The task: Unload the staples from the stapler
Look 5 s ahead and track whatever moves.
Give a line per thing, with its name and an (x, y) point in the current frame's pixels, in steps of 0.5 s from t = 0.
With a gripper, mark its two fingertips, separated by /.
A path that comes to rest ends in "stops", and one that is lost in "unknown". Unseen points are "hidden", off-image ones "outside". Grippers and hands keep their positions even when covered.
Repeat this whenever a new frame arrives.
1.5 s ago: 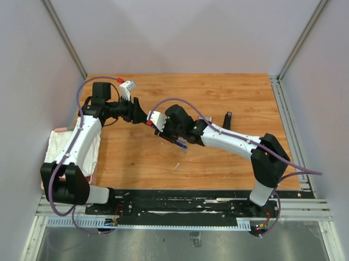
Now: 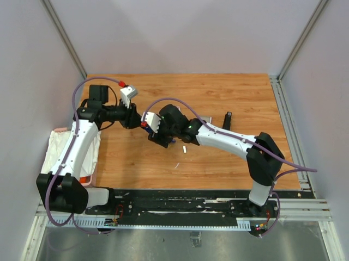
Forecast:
blue stapler: (155, 133) (153, 137) (151, 142) (152, 144) (152, 144) (152, 143) (152, 143) (152, 140) (152, 130) (148, 123) (150, 121)
robot's left gripper: (143, 120)/(145, 123) (142, 125)/(144, 128) (141, 131)/(142, 135) (141, 137)/(142, 142) (140, 137)/(141, 142) (142, 137)/(143, 142) (142, 136)/(143, 141) (142, 134)/(143, 139) (142, 115)/(145, 119) (134, 103)/(139, 105) (139, 104)/(143, 105)
robot's right gripper: (155, 143)/(159, 131) (159, 139)/(162, 127) (163, 137)/(167, 126) (165, 135)/(171, 126) (166, 139)/(172, 129) (165, 137)/(171, 127) (162, 140)/(169, 129) (162, 139)/(169, 127) (164, 141)/(169, 128) (163, 130)/(167, 115) (154, 134)/(158, 118)

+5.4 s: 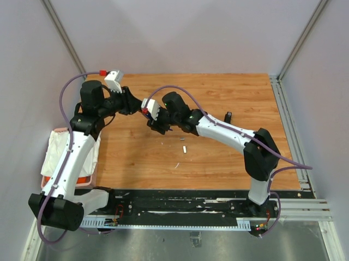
blue stapler: (154, 121) (153, 122) (160, 116) (162, 129) (163, 124) (165, 124) (166, 124) (164, 120) (169, 113) (175, 112) (173, 117)
robot's left gripper: (141, 102)/(145, 103) (141, 103)/(145, 104) (125, 94)/(141, 99) (123, 103)/(140, 111) (130, 113)/(143, 125) (130, 114)/(144, 126) (131, 115)/(144, 127) (132, 115)/(145, 127) (133, 120)/(145, 132) (141, 123)/(152, 136) (151, 115)/(164, 125)
robot's right gripper: (151, 129)/(154, 119) (152, 127)/(154, 121) (155, 123)/(158, 120) (158, 132)/(160, 131) (157, 121)/(158, 121) (161, 126)/(163, 127) (164, 128)/(167, 128) (162, 123)/(163, 123) (164, 114)/(166, 116) (172, 111)/(174, 113) (168, 117)/(170, 119)

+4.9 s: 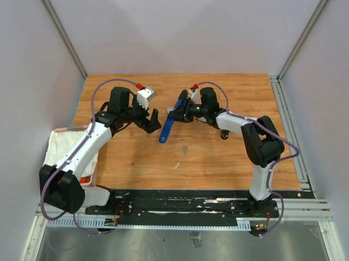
blue stapler: (173, 117) (172, 114) (171, 113) (164, 117) (159, 120) (158, 121) (159, 121) (161, 121) (161, 120) (161, 119) (160, 124)
robot's left gripper: (149, 115)/(161, 126) (158, 116)/(171, 126) (165, 119)/(173, 124) (164, 118)/(169, 121) (157, 114)/(162, 118) (163, 119)/(166, 123) (166, 121)/(168, 125) (164, 118)/(166, 122) (164, 118)/(166, 122) (161, 117)/(164, 121) (152, 128)/(154, 133)
robot's right gripper: (168, 116)/(171, 119) (167, 113)/(169, 115) (167, 112)/(169, 114) (166, 109)/(170, 113) (168, 103)/(171, 105) (170, 115)/(172, 112) (165, 129)/(162, 123) (159, 138)/(157, 135) (159, 134)/(156, 129) (162, 133)/(161, 130) (186, 121)/(184, 120)

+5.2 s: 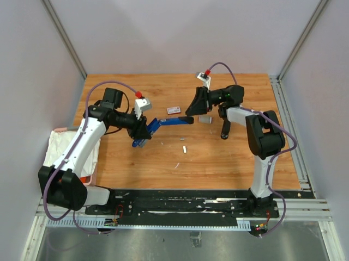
blue stapler: (159, 127) (152, 132) (152, 121) (156, 116) (160, 120) (161, 123) stops
robot's left gripper: (150, 133)/(152, 137) (151, 133)/(153, 138) (153, 116)/(156, 121) (160, 111)/(162, 115) (162, 119)/(163, 123) (164, 122)/(164, 127) (164, 120)/(164, 125) (163, 120)/(164, 125) (161, 121)/(163, 126) (161, 121)/(162, 126) (159, 122)/(160, 128)
robot's right gripper: (187, 114)/(185, 113) (180, 116)/(180, 116) (183, 117)/(181, 114) (173, 139)/(177, 125) (161, 145)/(162, 132) (157, 137)/(157, 131) (156, 138)/(157, 133) (157, 139)/(157, 136) (158, 141)/(158, 137) (162, 141)/(162, 137) (170, 138)/(169, 134)

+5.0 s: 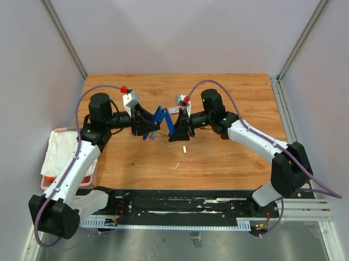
blue stapler: (161, 123) (162, 129) (164, 135) (165, 140) (165, 140) (166, 135) (165, 136) (165, 136) (172, 144) (168, 150) (166, 148)
robot's left gripper: (159, 122)/(160, 128) (156, 128)/(157, 135) (160, 144)/(159, 151) (159, 146)/(159, 152) (160, 146)/(160, 152) (163, 145)/(162, 153) (164, 141)/(162, 155) (160, 135)/(161, 153) (158, 132)/(160, 151) (161, 125)/(163, 144) (163, 132)/(163, 146)
robot's right gripper: (169, 138)/(169, 134) (183, 132)/(184, 128) (184, 125)/(185, 121) (181, 124)/(182, 121) (179, 124)/(180, 121) (174, 122)/(175, 118) (172, 123)/(172, 118) (171, 125)/(172, 120) (169, 129)/(171, 125) (164, 138)/(166, 133) (162, 134)/(164, 129)

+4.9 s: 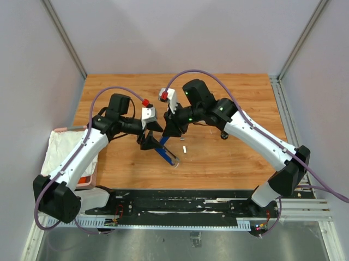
blue stapler: (166, 148) (165, 148) (165, 148) (165, 149) (164, 150) (166, 155) (166, 156) (166, 156) (165, 156) stops
robot's left gripper: (163, 131)/(163, 146) (165, 133)/(165, 145) (167, 138)/(167, 141) (163, 134)/(163, 137) (159, 143)/(158, 147) (159, 152)/(157, 156) stops
robot's right gripper: (163, 135)/(165, 130) (162, 134)/(164, 129) (162, 132)/(164, 127) (175, 131)/(177, 118) (186, 145)/(186, 133) (184, 155)/(185, 137) (183, 158)/(182, 139) (180, 163)/(178, 145) (178, 160)/(177, 142) (170, 152)/(173, 133) (174, 157)/(176, 138)

